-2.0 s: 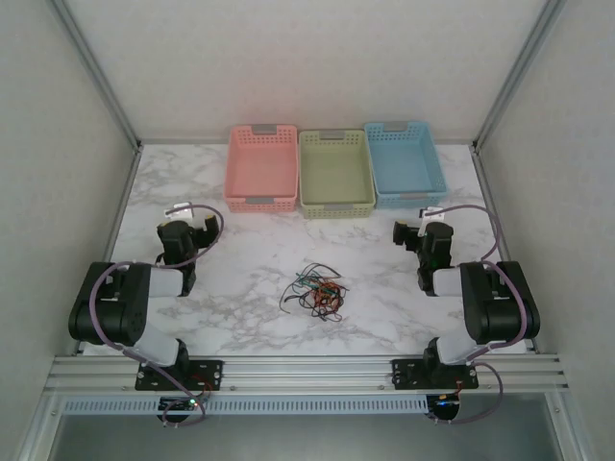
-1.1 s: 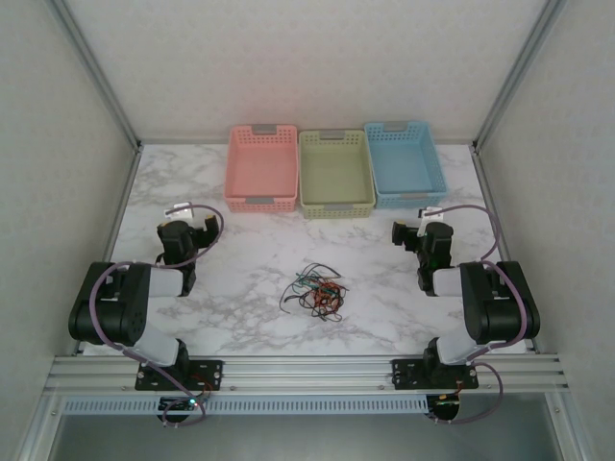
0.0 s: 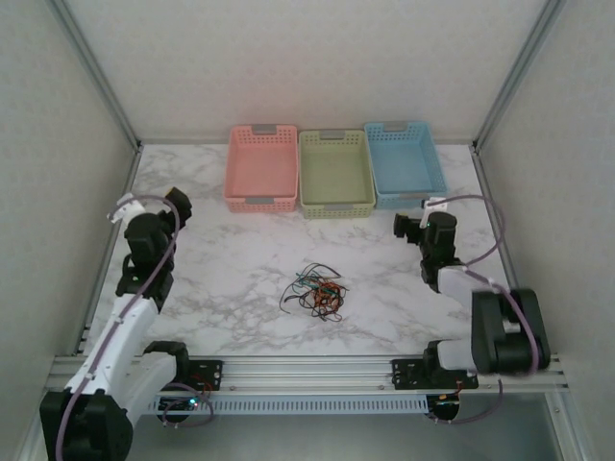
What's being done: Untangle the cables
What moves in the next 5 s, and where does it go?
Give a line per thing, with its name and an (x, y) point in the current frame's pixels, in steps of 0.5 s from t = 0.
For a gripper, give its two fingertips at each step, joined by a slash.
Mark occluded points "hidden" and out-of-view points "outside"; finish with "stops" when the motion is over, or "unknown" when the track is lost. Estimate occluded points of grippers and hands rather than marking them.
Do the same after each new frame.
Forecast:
thin black cable: (309, 292) (309, 292) (309, 292) (309, 292) (309, 292) (308, 291) (301, 288) (307, 280) (316, 274) (320, 273) (322, 272)
tangled multicolored cable bundle: (321, 292) (321, 292) (321, 292) (321, 292) (321, 292) (320, 291) (313, 286) (321, 279) (331, 274) (335, 274) (338, 273)
robot's left gripper: (143, 216)/(168, 192) (178, 239)/(205, 219) (183, 252)/(212, 237) (192, 256)/(219, 240) (192, 256)/(219, 240) (192, 256)/(220, 240) (192, 256)/(220, 240) (207, 255)/(233, 242) (241, 275)/(269, 269) (263, 293)/(286, 293) (265, 297)/(279, 298)
robot's right gripper: (404, 215)/(436, 218) (410, 208)/(440, 219) (354, 257)/(372, 260) (310, 281)/(323, 276) (287, 272)/(301, 266) (297, 276)/(305, 272) (302, 270)/(302, 270) (319, 248)/(320, 248) (339, 255)/(339, 255) (348, 256)/(349, 256) (350, 258)/(351, 258)

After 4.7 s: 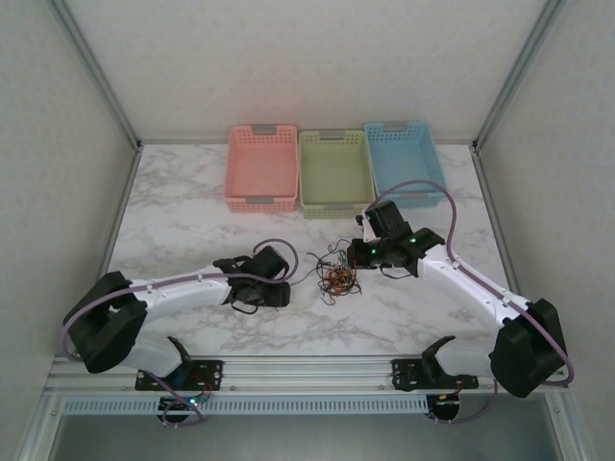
thin black cable: (321, 273) (322, 271) (324, 270) (300, 264) (284, 259) (280, 271) (281, 279) (280, 278) (278, 268) (275, 255) (264, 251)
tangled multicolored cable bundle: (336, 274) (339, 273) (342, 273) (342, 265) (346, 262) (331, 273) (321, 279) (320, 280) (329, 276) (344, 266) (348, 259)
robot's left gripper: (263, 294)/(283, 294) (270, 296)/(278, 296) (245, 259)/(245, 259) (198, 244)/(199, 244) (175, 245)/(175, 245) (173, 246)/(173, 246) (197, 247)/(197, 247) (197, 240)/(197, 240) (191, 236)/(191, 236) (179, 237)/(179, 237) (158, 236)/(158, 236)
robot's right gripper: (349, 258)/(349, 258) (350, 257)/(351, 257) (361, 255)/(362, 255) (375, 259)/(375, 259) (389, 256)/(389, 256) (377, 257)/(386, 260) (347, 257)/(358, 257) (302, 274)/(318, 266) (311, 276)/(325, 266) (347, 258)/(350, 258) (356, 248)/(358, 248)

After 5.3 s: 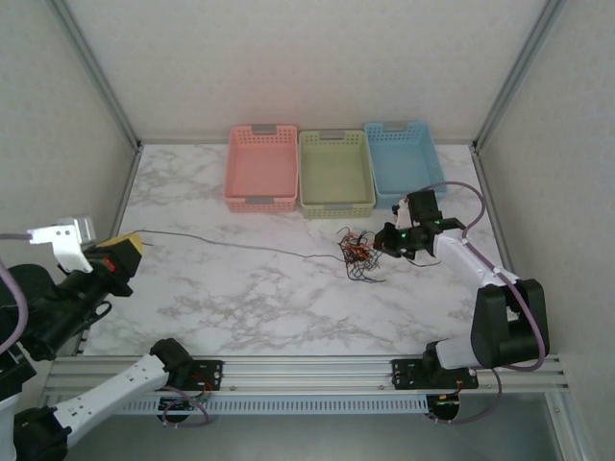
thin black cable: (258, 248) (260, 255) (261, 280) (258, 277) (257, 276) (257, 272) (256, 265) (255, 252) (259, 247) (257, 254) (257, 256)
tangled multicolored cable bundle: (359, 254) (352, 262) (331, 283) (330, 284) (330, 287) (332, 282) (339, 268) (357, 262) (365, 262) (364, 267) (364, 271)
robot's left gripper: (133, 235)/(133, 235) (141, 235)/(141, 235) (169, 229)/(169, 229) (164, 231)/(164, 231) (162, 232)/(163, 232) (159, 233)/(159, 233) (150, 235)/(151, 235) (137, 240)/(138, 240) (134, 241)/(135, 241) stops
robot's right gripper: (374, 246)/(375, 246) (366, 247)/(377, 252) (331, 238)/(346, 235) (305, 280)/(320, 271) (308, 292)/(324, 280) (312, 281)/(317, 278) (325, 251)/(330, 252) (354, 244)/(356, 247) (365, 241)/(370, 249) (380, 247)/(392, 257) (362, 244)/(379, 246)

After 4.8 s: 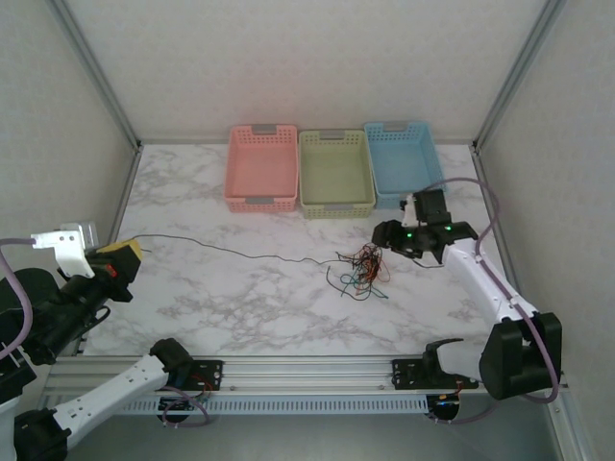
thin black cable: (257, 256) (257, 256) (241, 255) (226, 255) (218, 262) (219, 265) (221, 266) (218, 258) (213, 248) (211, 255) (209, 261)
tangled multicolored cable bundle: (364, 270) (364, 274) (364, 269) (363, 264) (355, 269) (353, 270) (353, 274) (365, 259) (381, 240) (378, 248) (376, 255)
robot's left gripper: (132, 241)/(132, 241) (133, 241)/(133, 241) (119, 239)/(120, 239) (85, 250)/(85, 250) (65, 255)/(65, 255) (78, 253)/(78, 253) (86, 248)/(86, 248) (84, 248)/(84, 248) (55, 256)/(56, 256) (45, 258)/(46, 258) (49, 255)/(50, 255)
robot's right gripper: (375, 238)/(390, 244) (365, 259)/(381, 260) (368, 255)/(370, 255) (378, 251)/(379, 252) (382, 248)/(389, 253) (351, 240)/(366, 241) (347, 266)/(361, 263) (350, 258)/(353, 258) (389, 231)/(391, 232) (394, 246)/(402, 249) (390, 242)/(400, 246)

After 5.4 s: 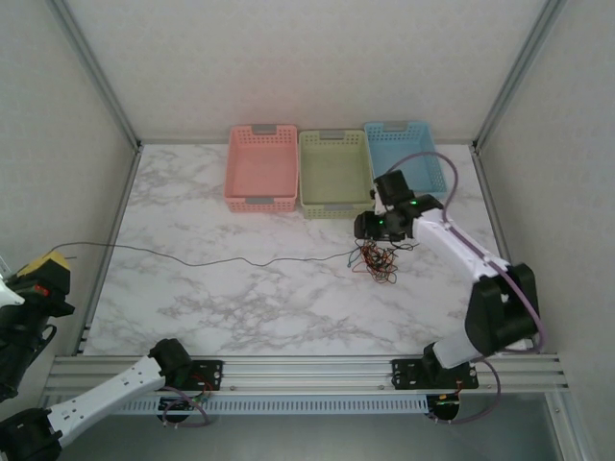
thin black cable: (210, 262) (171, 280) (151, 291) (206, 272) (260, 253) (274, 249) (278, 249) (283, 248) (288, 246) (308, 222) (377, 121)
tangled multicolored cable bundle: (376, 257) (386, 247) (391, 241) (374, 249) (357, 258) stops
robot's left gripper: (53, 253)/(54, 253) (54, 253)/(54, 253) (7, 266)/(7, 266) (78, 241)/(79, 241) (203, 183)/(204, 183) (249, 176)/(249, 176) (248, 172)/(249, 172) (250, 171)/(251, 172) (250, 172)/(250, 172) (221, 179)/(247, 189) (204, 207)/(239, 216)
robot's right gripper: (360, 231)/(378, 232) (369, 245)/(372, 245) (393, 223)/(393, 223) (357, 242)/(366, 243) (339, 226)/(356, 226) (314, 254)/(322, 237) (297, 259)/(304, 238) (282, 247)/(287, 228) (284, 239)/(284, 239) (324, 175)/(325, 175) (397, 56)/(398, 56)

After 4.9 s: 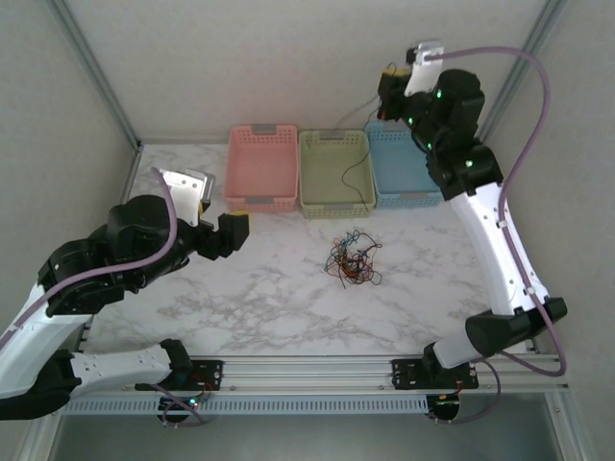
thin black cable: (365, 132) (411, 90) (411, 99) (405, 133) (408, 143) (408, 153) stops
robot's left gripper: (206, 201)/(241, 211) (197, 221)/(231, 229) (200, 229)/(234, 237) (192, 237)/(225, 244) (187, 239)/(221, 245) (188, 239)/(221, 245) (188, 241)/(221, 247) (189, 241)/(223, 248) (190, 247)/(223, 254) (195, 245)/(228, 253) (200, 243)/(233, 251)
robot's right gripper: (384, 72)/(385, 72) (444, 18)/(445, 18) (442, 42)/(443, 42) (435, 81)/(436, 81) (447, 101)/(448, 101) (449, 103)/(464, 108) (419, 124)/(437, 127) (407, 145)/(427, 151) (427, 146)/(441, 159) (447, 151)/(459, 164) (447, 160)/(447, 160)

